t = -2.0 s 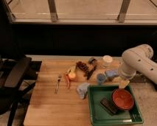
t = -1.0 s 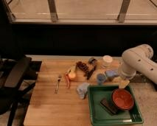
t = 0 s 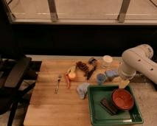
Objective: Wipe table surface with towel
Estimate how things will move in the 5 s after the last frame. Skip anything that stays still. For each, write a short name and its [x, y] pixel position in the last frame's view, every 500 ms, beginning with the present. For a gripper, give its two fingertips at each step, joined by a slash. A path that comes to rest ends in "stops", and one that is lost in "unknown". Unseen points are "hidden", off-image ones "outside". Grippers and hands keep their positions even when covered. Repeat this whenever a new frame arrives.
robot's right gripper: [121, 89]/[117, 74] [120, 87]/[116, 72] [104, 85]/[99, 71] [89, 89]/[84, 75] [89, 89]/[84, 75] [81, 90]/[79, 77] [79, 92]/[77, 80] [80, 93]/[79, 82] [80, 93]/[79, 81] [82, 93]/[82, 82] [83, 93]/[82, 87]

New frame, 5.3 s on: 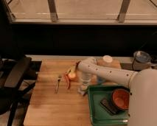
light blue towel: [83, 90] [75, 97] [69, 107] [75, 104] [77, 99] [66, 100] [68, 104] [79, 102] [81, 98] [71, 98] [68, 104]
robot's right gripper: [82, 90]/[82, 89] [76, 94]/[76, 93] [67, 105]/[67, 104] [74, 103]/[74, 102] [76, 97]/[76, 96] [65, 98]/[65, 97] [66, 102]/[65, 102] [80, 101]/[79, 100] [82, 95]/[82, 95] [70, 95]/[70, 94] [66, 101]/[65, 100]

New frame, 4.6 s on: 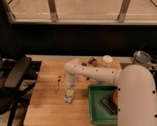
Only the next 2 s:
light blue towel: [69, 98] [68, 106] [80, 105] [81, 100] [69, 102]
robot's right gripper: [68, 96]/[68, 95] [67, 103]/[67, 102] [79, 103]/[79, 102] [80, 98]/[80, 97] [69, 100]/[68, 99]

